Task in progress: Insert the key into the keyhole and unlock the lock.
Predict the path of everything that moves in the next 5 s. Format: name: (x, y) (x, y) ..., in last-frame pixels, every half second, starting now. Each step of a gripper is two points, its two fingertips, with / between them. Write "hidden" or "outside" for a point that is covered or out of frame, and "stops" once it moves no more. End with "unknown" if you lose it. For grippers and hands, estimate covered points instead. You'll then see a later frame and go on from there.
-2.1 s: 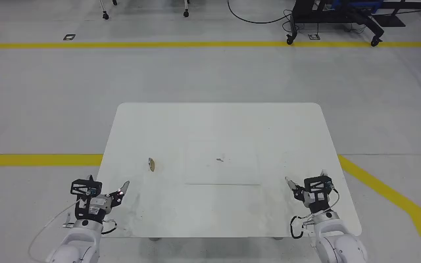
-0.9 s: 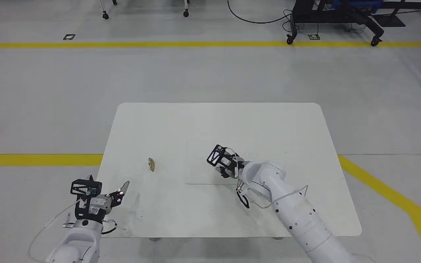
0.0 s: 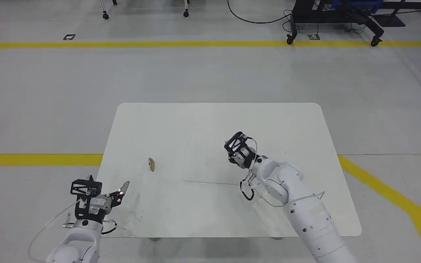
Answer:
small silver key: hidden (248, 162) (235, 169) (222, 174) (218, 175) (215, 176) (214, 175) (212, 174) (212, 175) (212, 174) (213, 177)
robot's left gripper: (88, 178)/(131, 183) (88, 178)/(131, 183) (127, 172)/(158, 187) (200, 178)/(205, 191) (211, 174)/(213, 178) (213, 178)/(214, 179) (210, 177)/(210, 177) (207, 176)/(209, 183) (213, 181)/(213, 181) (210, 177)/(210, 177) (211, 181)/(211, 181)
robot's right gripper: (224, 145)/(224, 145) (248, 158)/(248, 158) (238, 162)/(239, 162) (224, 164)/(224, 164) (218, 169)/(218, 169) (216, 169)/(216, 169) (215, 168)/(215, 168) (213, 167)/(213, 167) (211, 168)/(211, 168) (214, 170)/(214, 170) (215, 175)/(215, 175)

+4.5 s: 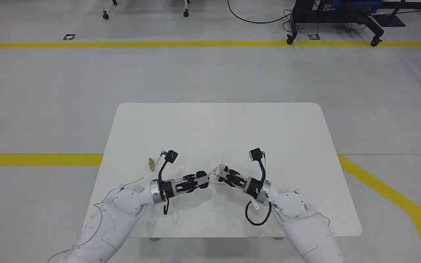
small silver key: (212, 174) (213, 177) (214, 181) (213, 182) (214, 180) (221, 175) (226, 171) stops
brass padlock: (151, 164) (151, 164) (151, 164) (151, 164) (151, 164) (151, 164) (151, 164) (152, 164) (152, 164) (154, 164) (171, 170)
robot's left gripper: (210, 177)/(210, 177) (211, 181)/(211, 181) (213, 185)/(213, 185) (214, 185)/(214, 185) (210, 182)/(210, 183) (183, 169)/(187, 182) (132, 158)/(159, 174) (135, 158)/(163, 163) (143, 159)/(156, 161) (153, 161)/(154, 161) (176, 167)/(176, 168)
robot's right gripper: (214, 170)/(214, 170) (215, 175)/(215, 175) (216, 177)/(216, 177) (214, 182)/(214, 182) (214, 184)/(214, 184) (227, 173)/(227, 173) stops

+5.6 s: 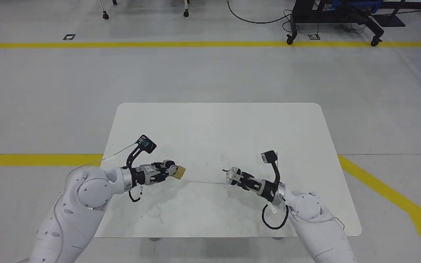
small silver key: (226, 171) (213, 175) (200, 180) (192, 182) (199, 173) (206, 164) (215, 156) (223, 149) (220, 149) (214, 151) (230, 148)
brass padlock: (177, 172) (185, 166) (194, 159) (201, 155) (202, 155) (204, 155) (206, 158) (208, 161) (205, 162) (201, 163) (189, 156)
robot's left gripper: (177, 168)/(177, 168) (177, 168)/(177, 168) (182, 152)/(182, 152) (200, 151)/(200, 151) (202, 153)/(202, 153) (201, 151)/(201, 151) (197, 151)/(198, 151) (205, 158)/(205, 158) (209, 161)/(209, 161) (204, 156)/(204, 156) (194, 148)/(194, 148)
robot's right gripper: (226, 174)/(226, 174) (225, 172)/(225, 171) (210, 181)/(210, 181) (191, 185)/(191, 184) (197, 173)/(197, 173) (204, 172)/(204, 172) (219, 168)/(219, 168) (229, 148)/(229, 148) (213, 152)/(213, 152) (214, 153)/(214, 153) (232, 151)/(232, 151)

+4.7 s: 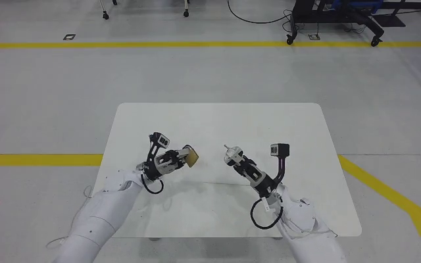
small silver key: (227, 147) (232, 148) (229, 150) (208, 166) (208, 166) (209, 165) (209, 164) (210, 163) (211, 163) (210, 161) (208, 159)
brass padlock: (190, 156) (189, 156) (191, 155) (200, 145) (200, 145) (203, 150) (205, 153) (206, 154) (206, 154) (204, 152) (202, 150)
robot's left gripper: (194, 149)/(194, 149) (194, 148)/(194, 148) (196, 148)/(196, 148) (203, 139)/(203, 139) (203, 139)/(203, 139) (207, 145)/(207, 145) (209, 147)/(209, 147) (209, 147)/(209, 147) (209, 149)/(209, 149) (207, 147)/(207, 147) (207, 147)/(207, 147)
robot's right gripper: (227, 150)/(227, 150) (232, 151)/(232, 151) (230, 153)/(230, 153) (208, 169)/(208, 169) (209, 169)/(209, 169) (212, 165)/(212, 165) (210, 165)/(210, 165) (210, 163)/(210, 164) (209, 163)/(209, 163) (212, 161)/(215, 168) (212, 164)/(213, 164)

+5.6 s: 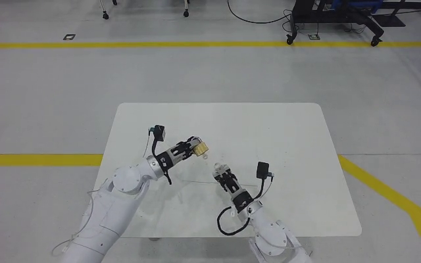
robot's right gripper: (215, 163)/(217, 167) (214, 162)/(215, 176) (206, 160)/(201, 169) (209, 157)/(205, 162) (208, 158)/(208, 158) (207, 161)/(206, 161) (216, 159)/(215, 159) (235, 148)/(209, 173) (223, 151)/(201, 177) (207, 158)/(201, 166) (205, 162)/(204, 162)

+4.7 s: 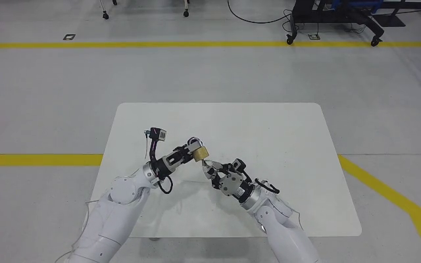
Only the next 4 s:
small silver key: (204, 163) (201, 163) (199, 162) (196, 162) (191, 167) (186, 172) (191, 172) (195, 169) (195, 168)
brass padlock: (199, 151) (197, 150) (194, 150) (192, 149) (189, 156) (186, 162) (192, 162) (198, 160) (198, 159)
robot's left gripper: (202, 142)/(202, 142) (202, 142)/(202, 142) (197, 138)/(197, 138) (195, 137)/(195, 137) (183, 152)/(183, 152) (176, 155)/(176, 155) (199, 155)/(199, 155) (189, 151)/(201, 150) (158, 140)/(183, 139)
robot's right gripper: (204, 161)/(204, 162) (207, 162)/(206, 162) (233, 146)/(219, 159) (253, 138)/(219, 167) (263, 144)/(247, 148) (263, 149)/(272, 141) stops

